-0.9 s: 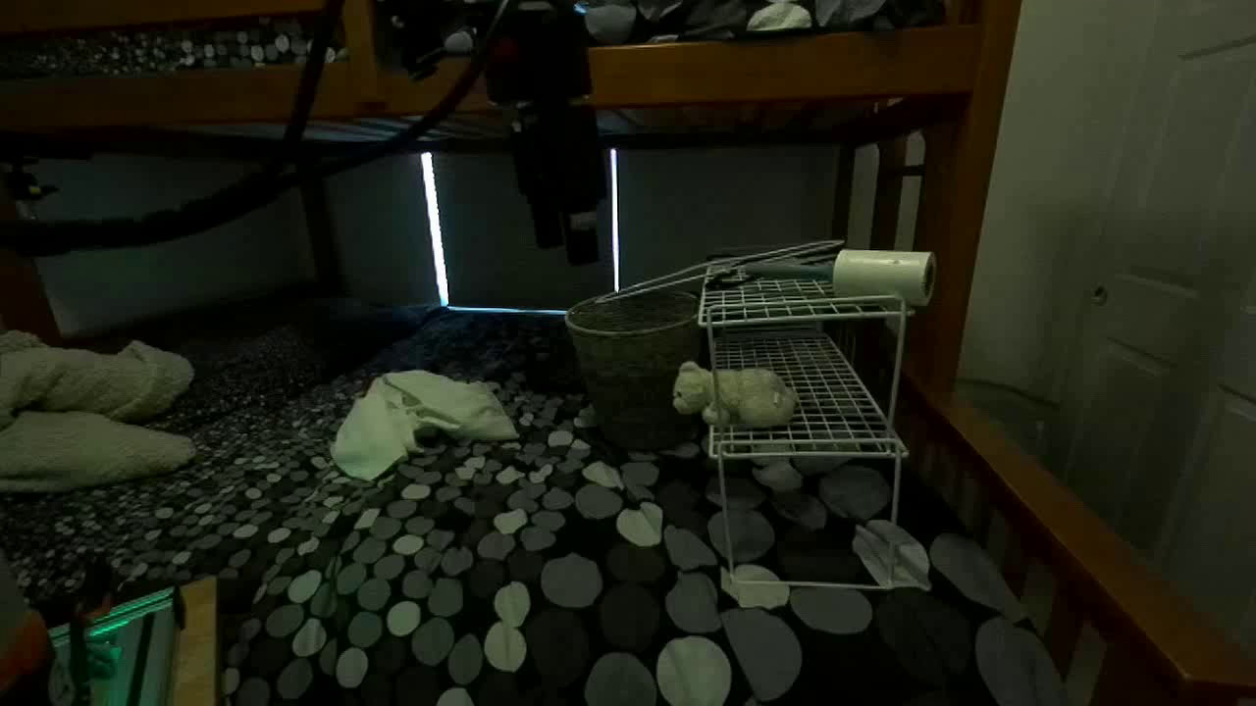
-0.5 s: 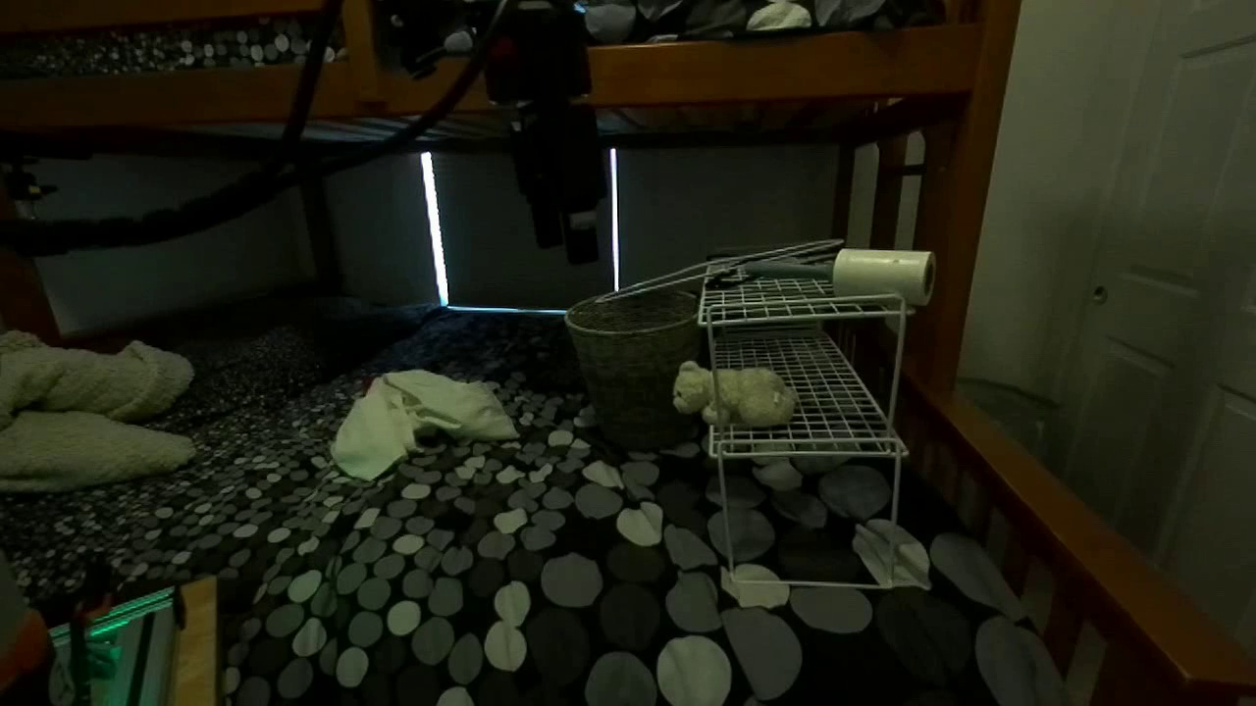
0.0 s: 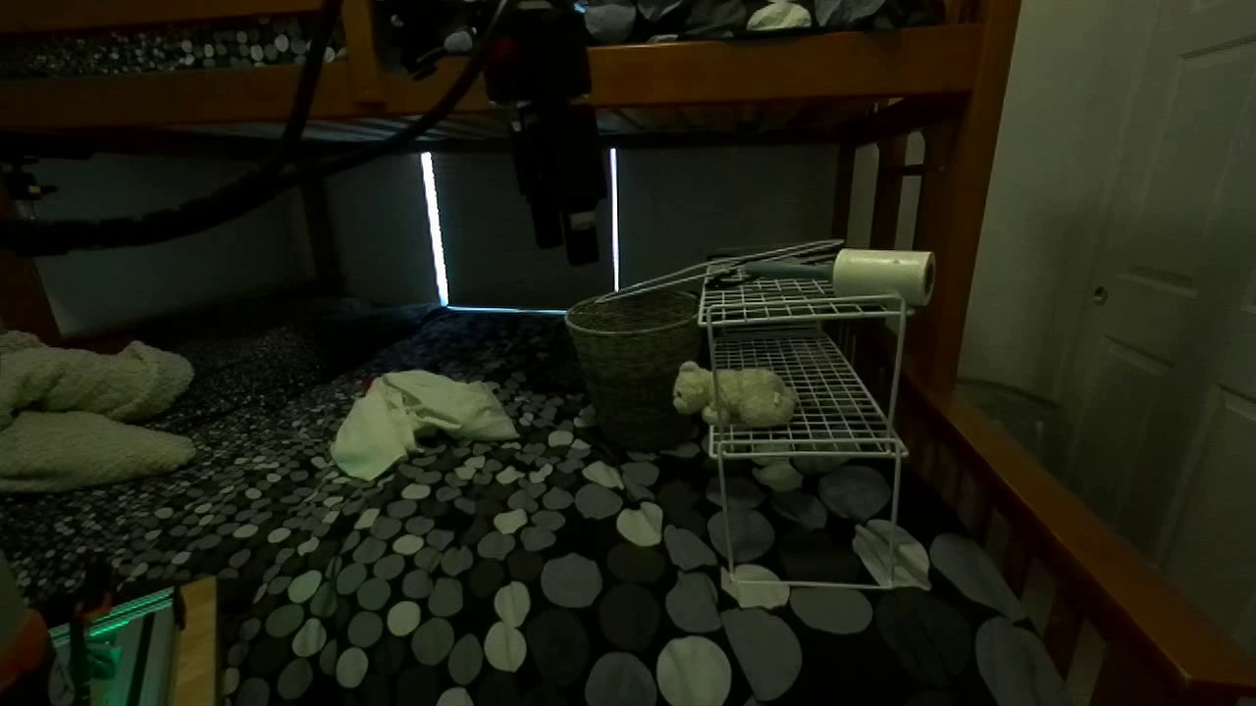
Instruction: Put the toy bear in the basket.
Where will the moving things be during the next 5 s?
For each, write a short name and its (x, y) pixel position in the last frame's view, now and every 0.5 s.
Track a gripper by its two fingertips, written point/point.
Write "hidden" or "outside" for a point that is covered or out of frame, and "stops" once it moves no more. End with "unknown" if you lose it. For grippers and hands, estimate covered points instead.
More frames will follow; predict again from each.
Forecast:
gripper: (585, 262)/(553, 249) (609, 257)/(586, 240) (616, 295)/(605, 270) (617, 299)/(607, 274) (657, 349)/(658, 325) (664, 352)/(663, 327) (670, 354)/(670, 330) (685, 380)/(689, 354) (691, 404)/(696, 378) (705, 399)/(706, 388) (707, 383)/(708, 377)

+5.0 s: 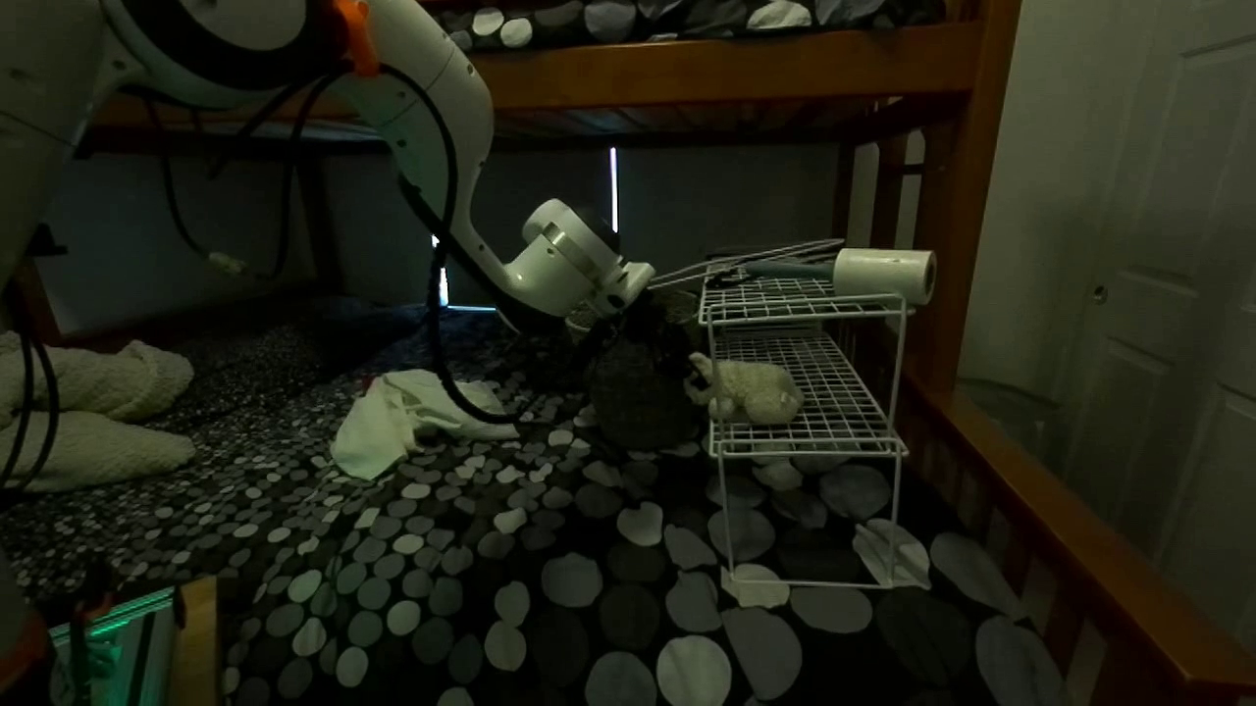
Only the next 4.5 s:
white plush toy bear: (746, 390) (703, 334) (624, 343) (629, 222) (630, 214) (629, 236) (624, 270) (631, 336) (646, 398) (646, 398)
gripper: (707, 383)/(708, 377) (676, 315)/(676, 309) (604, 323)/(603, 317) (597, 214)/(593, 210) (625, 199)/(618, 194) (609, 223)/(602, 217) (600, 248)/(594, 242) (611, 257)/(591, 235) (606, 256)/(578, 227) (612, 261)/(592, 226)

